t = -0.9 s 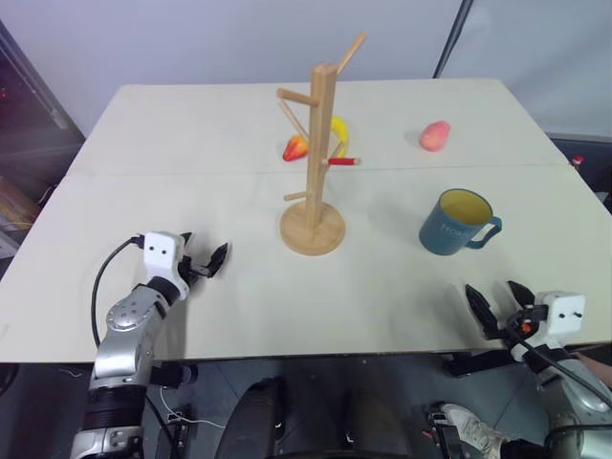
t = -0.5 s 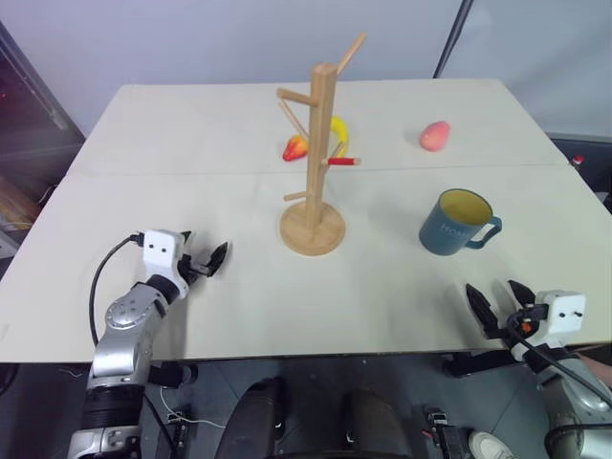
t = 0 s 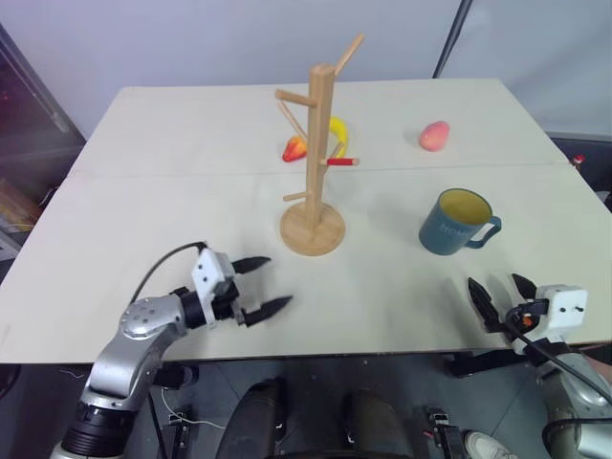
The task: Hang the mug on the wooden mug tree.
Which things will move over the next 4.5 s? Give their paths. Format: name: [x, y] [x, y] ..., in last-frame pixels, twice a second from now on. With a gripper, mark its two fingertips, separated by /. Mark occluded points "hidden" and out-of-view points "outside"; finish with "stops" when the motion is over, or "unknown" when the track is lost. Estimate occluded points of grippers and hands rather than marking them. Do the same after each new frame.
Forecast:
blue mug with yellow interior: [457, 222] [457, 222] [457, 222] [457, 231] [408, 249] [364, 230] [350, 214] [335, 197] stops
left gripper: [271, 258]/[293, 296] [305, 261]/[322, 307] [312, 260]/[329, 307] [313, 257]/[331, 304] [302, 255]/[321, 300] [290, 245]/[309, 289] [282, 226]/[302, 271] [274, 207]/[296, 252] [249, 197]/[276, 233] [210, 187]/[244, 209]
right gripper: [469, 277]/[512, 273] [474, 251]/[520, 247] [471, 240]/[515, 236] [475, 234]/[492, 232] [428, 227]/[435, 223] [378, 196]/[384, 188] [361, 179]/[366, 172] [344, 163]/[348, 156] [363, 173]/[372, 162] [401, 194]/[419, 176]

